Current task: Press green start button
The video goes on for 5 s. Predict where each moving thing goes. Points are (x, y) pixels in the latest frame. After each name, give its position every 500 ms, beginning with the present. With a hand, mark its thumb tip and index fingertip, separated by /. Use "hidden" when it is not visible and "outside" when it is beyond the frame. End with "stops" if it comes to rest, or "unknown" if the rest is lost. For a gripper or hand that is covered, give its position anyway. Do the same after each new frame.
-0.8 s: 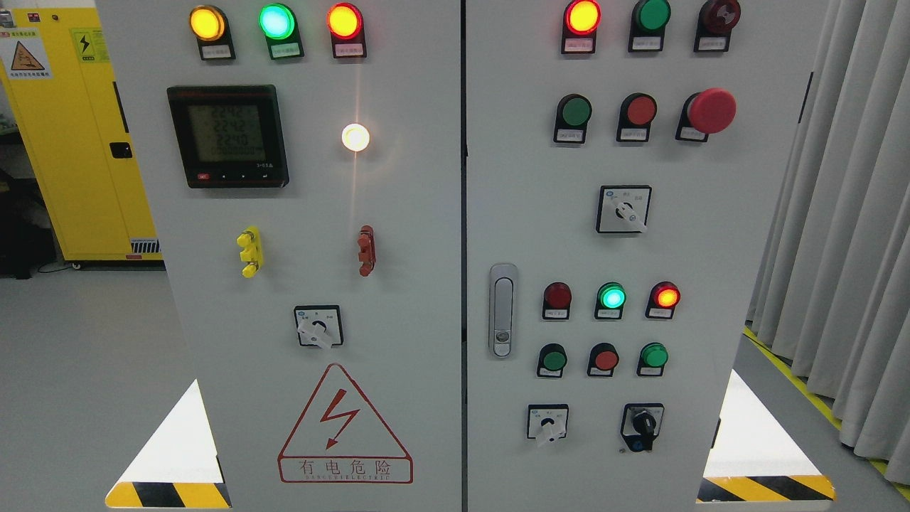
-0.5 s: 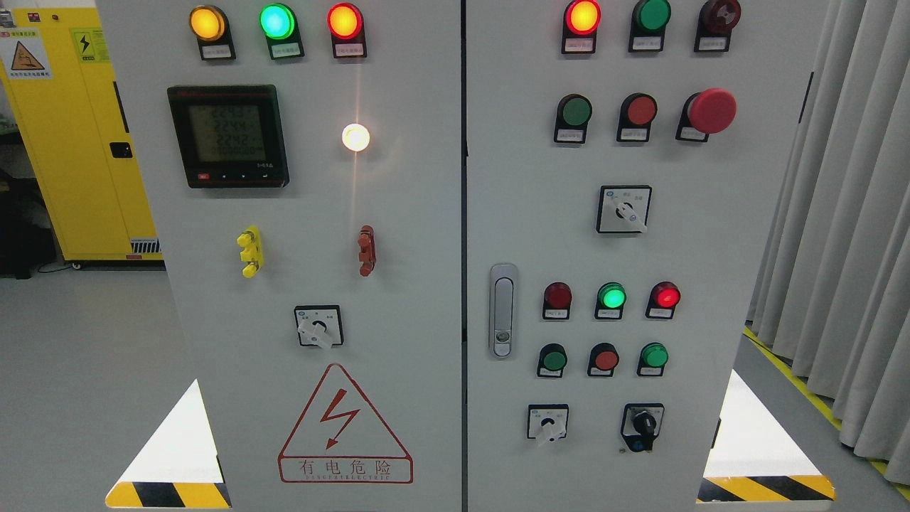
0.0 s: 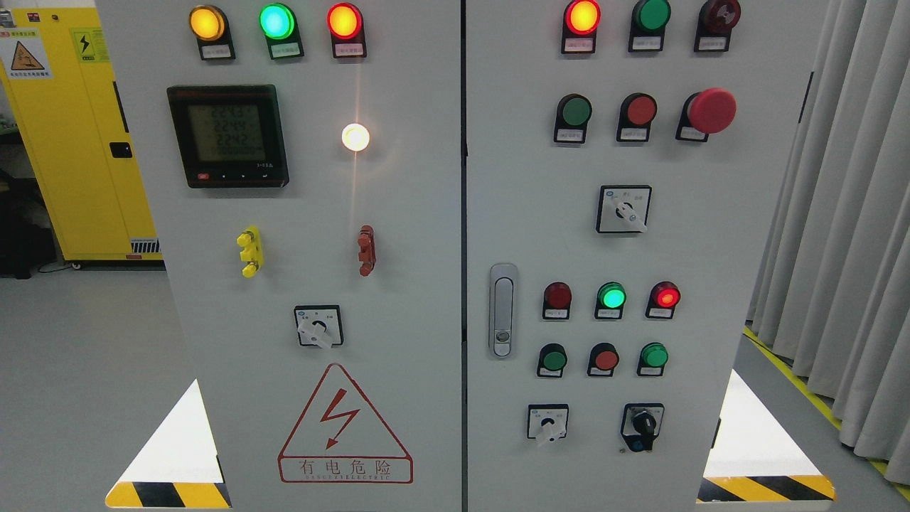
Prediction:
robot hand: outside outside outside outside outside outside outside (605, 511)/(591, 446) (597, 505)/(584, 414) (590, 486)/(575, 391) (583, 471)/(568, 378)

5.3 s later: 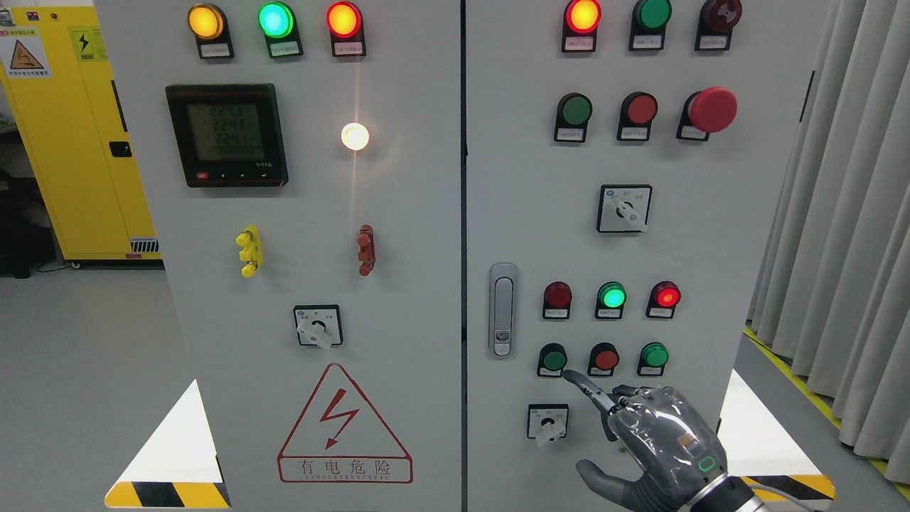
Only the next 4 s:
robot hand: (580, 465)/(566, 374) (577, 459)/(564, 371) (575, 455)/(563, 368) (574, 453)/(562, 366) (573, 451)/(562, 366) (572, 451)/(562, 366) (570, 457)/(563, 367) (568, 470)/(571, 390) (573, 471)/(583, 415)

